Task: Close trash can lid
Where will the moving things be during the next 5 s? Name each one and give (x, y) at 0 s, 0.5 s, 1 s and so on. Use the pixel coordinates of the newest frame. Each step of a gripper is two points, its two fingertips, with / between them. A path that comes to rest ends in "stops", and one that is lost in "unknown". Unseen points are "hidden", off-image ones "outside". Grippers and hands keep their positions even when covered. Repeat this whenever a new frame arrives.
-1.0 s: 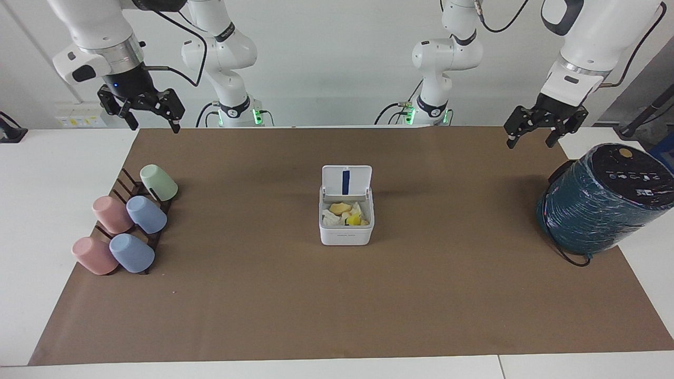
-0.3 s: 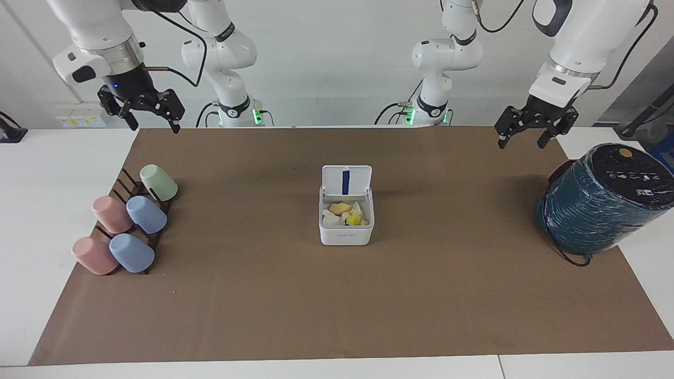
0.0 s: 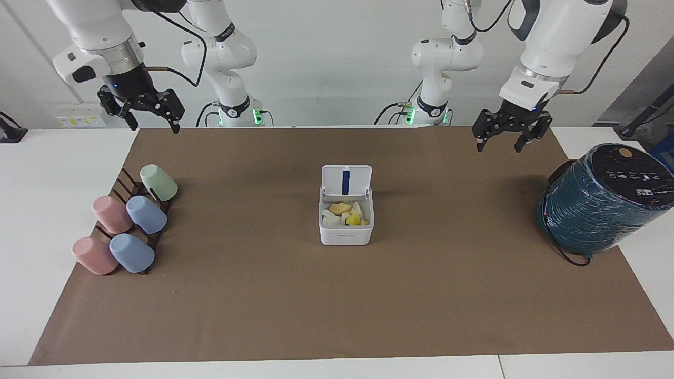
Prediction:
white trash can lid: (347, 180) (347, 180) (347, 180) (347, 181) (347, 185) (347, 192) (347, 200) (347, 205) stops
robot's left gripper: (479, 149)/(514, 149) (434, 151)/(437, 151) (386, 149)/(386, 149) (355, 162)/(356, 162) (351, 176)/(351, 176) (352, 196)/(353, 196) (353, 210)/(353, 210) (350, 220)/(350, 220) (350, 220)/(350, 220) (349, 214)/(349, 215) (367, 196)/(367, 196)

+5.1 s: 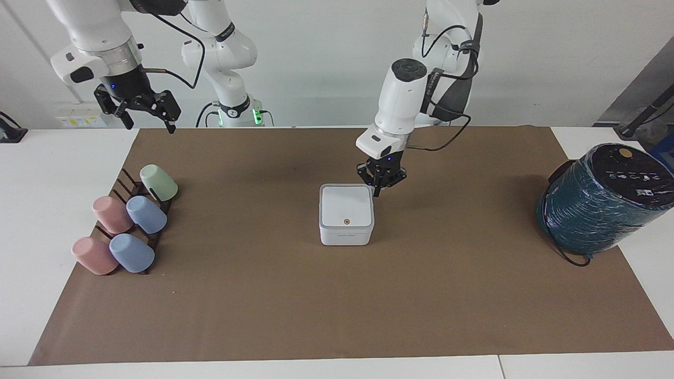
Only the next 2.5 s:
robot's left gripper: (374, 195)/(374, 195) (424, 191)/(445, 191) (476, 163)/(511, 165) (511, 142)/(548, 141) stops

